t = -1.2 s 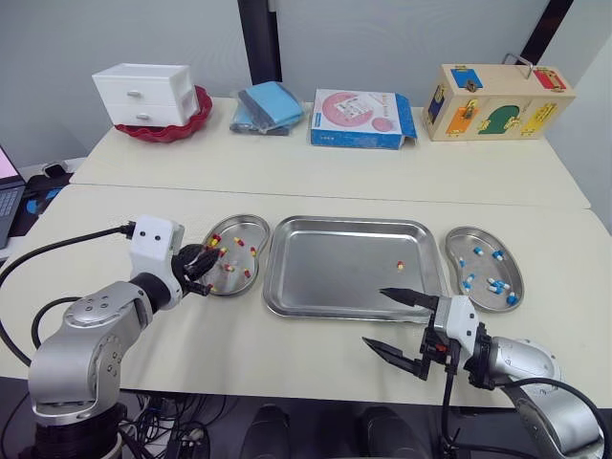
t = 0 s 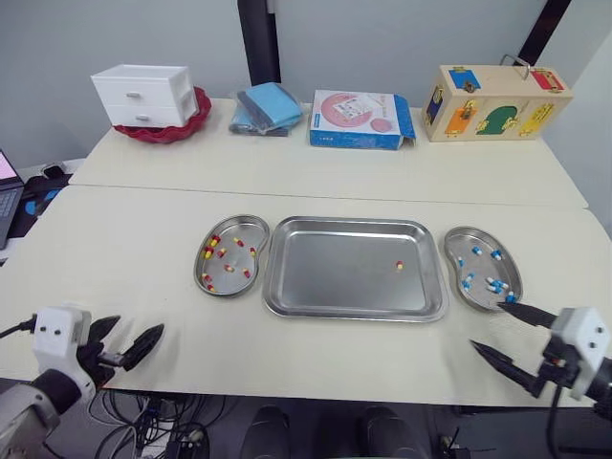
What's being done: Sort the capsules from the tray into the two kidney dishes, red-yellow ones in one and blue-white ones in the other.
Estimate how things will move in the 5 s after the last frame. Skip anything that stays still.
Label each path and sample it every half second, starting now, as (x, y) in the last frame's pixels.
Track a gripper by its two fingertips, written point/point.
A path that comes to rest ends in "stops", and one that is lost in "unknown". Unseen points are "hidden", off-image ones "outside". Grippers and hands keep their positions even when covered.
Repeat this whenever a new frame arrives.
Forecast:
left gripper: (164, 324)/(121, 316) (172, 335)/(130, 321) (181, 345)/(140, 327) (232, 336)/(197, 308) (293, 316)/(265, 280) (383, 267)/(359, 233) (414, 274)/(395, 244) (405, 275)/(391, 255) (348, 264)/(337, 250) (290, 253)/(284, 246) (234, 246)/(231, 245)
right gripper: (470, 339)/(496, 303) (469, 352)/(493, 315) (468, 365)/(490, 326) (439, 354)/(466, 319) (416, 344)/(447, 314) (414, 341)/(448, 314) (411, 343)/(447, 316) (408, 345)/(443, 318) (398, 346)/(427, 313) (387, 347)/(411, 307) (377, 347)/(396, 302)

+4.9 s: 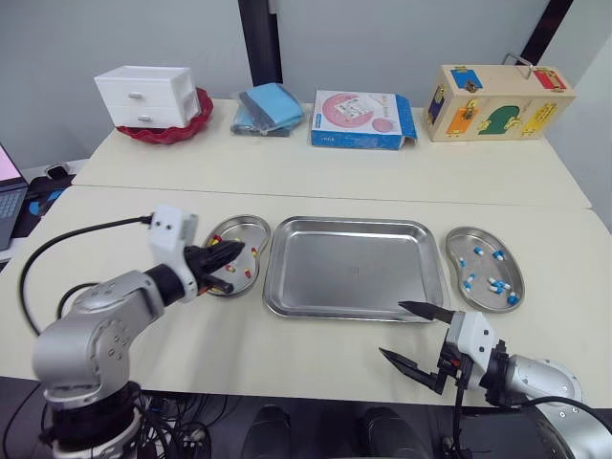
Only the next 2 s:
left gripper: (245, 244)/(241, 243) (220, 245)/(208, 243) (232, 242)/(201, 236) (220, 270)/(183, 257) (201, 304)/(163, 286)
right gripper: (379, 348)/(398, 303) (374, 345)/(391, 299) (374, 343)/(392, 299) (399, 342)/(419, 299) (437, 342)/(457, 300)

